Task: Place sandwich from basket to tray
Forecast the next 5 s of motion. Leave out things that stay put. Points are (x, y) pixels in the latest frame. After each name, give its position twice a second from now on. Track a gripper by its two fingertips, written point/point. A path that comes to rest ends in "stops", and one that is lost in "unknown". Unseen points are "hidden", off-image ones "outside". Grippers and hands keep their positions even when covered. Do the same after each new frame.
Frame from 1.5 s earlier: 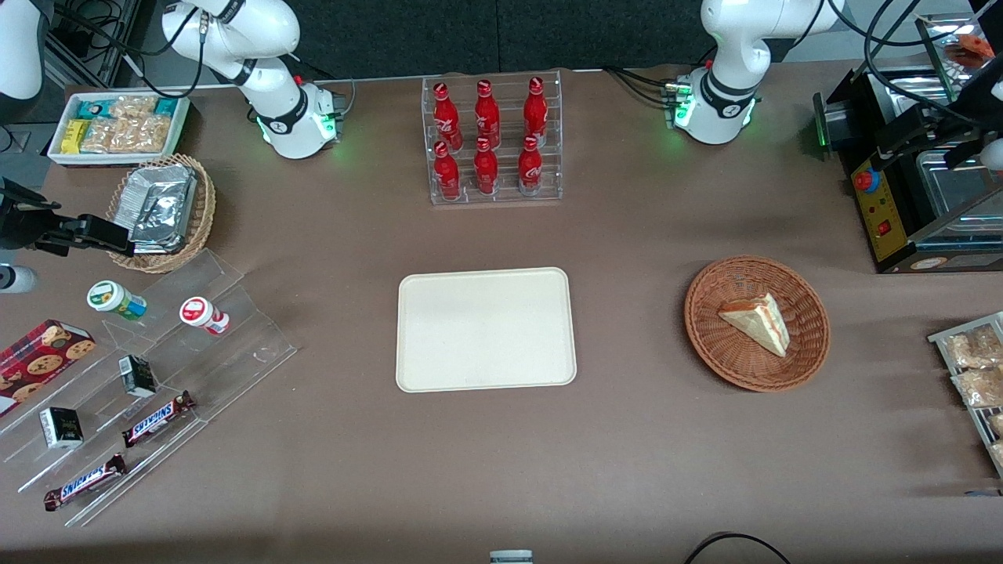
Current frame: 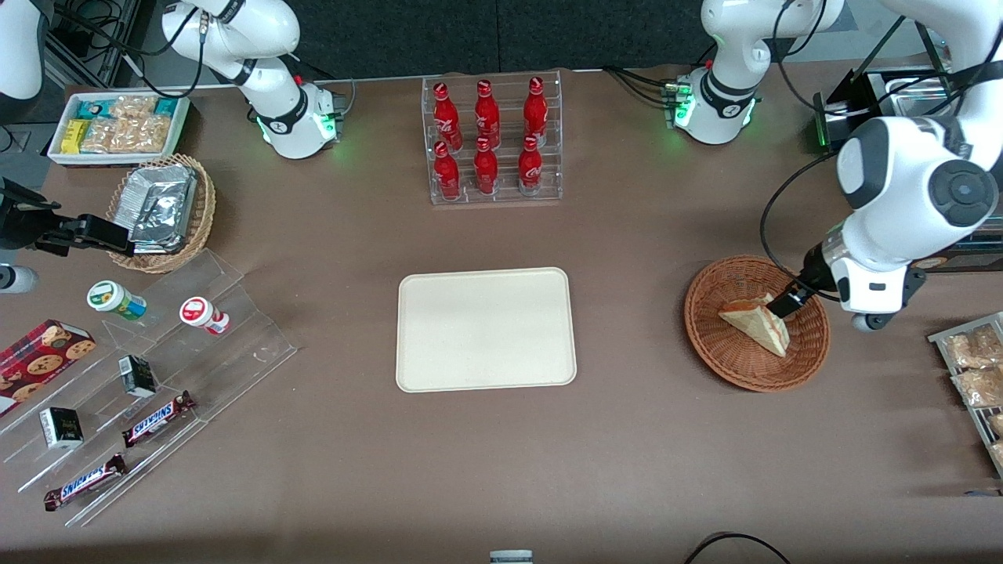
triangular sandwich: (758, 323) (758, 323) (758, 323) (758, 323) (757, 314) (755, 298) (715, 285) (605, 295) (541, 317) (510, 330) (500, 329)
gripper: (773, 308)/(804, 276) (767, 314)/(789, 281) (762, 325)/(781, 293) (753, 327)/(772, 296) (752, 324)/(766, 302) (754, 308)/(760, 300) (715, 262)/(722, 258) (593, 268)/(600, 266) (526, 299)/(534, 297) (503, 313)/(510, 312) (498, 311)/(505, 310)

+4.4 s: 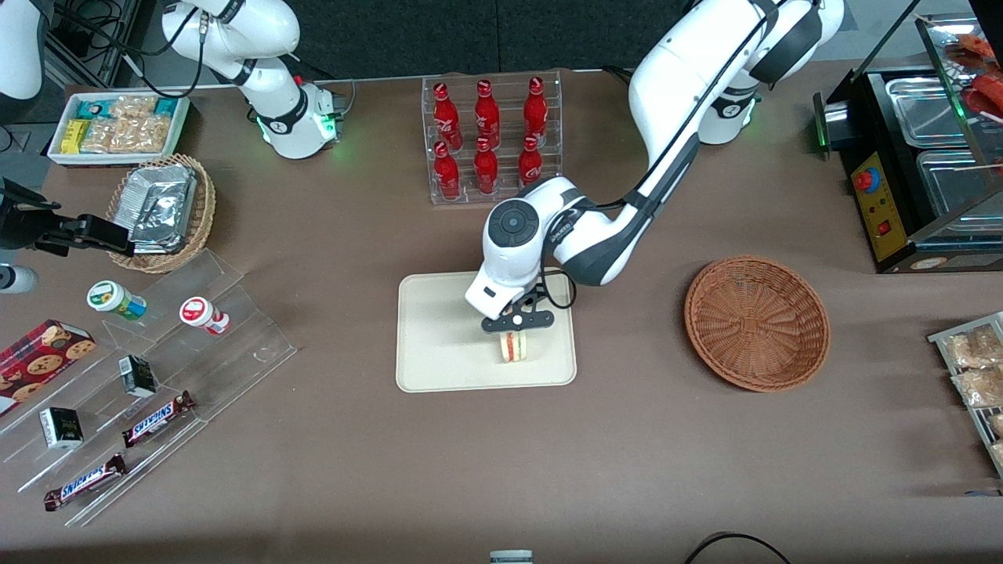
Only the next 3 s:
gripper: (507, 311)/(514, 310) (497, 311)/(504, 311) (488, 312)/(513, 311) (492, 322)/(539, 310) (606, 284)/(658, 259) (730, 244)/(790, 221) (833, 183)/(899, 176)

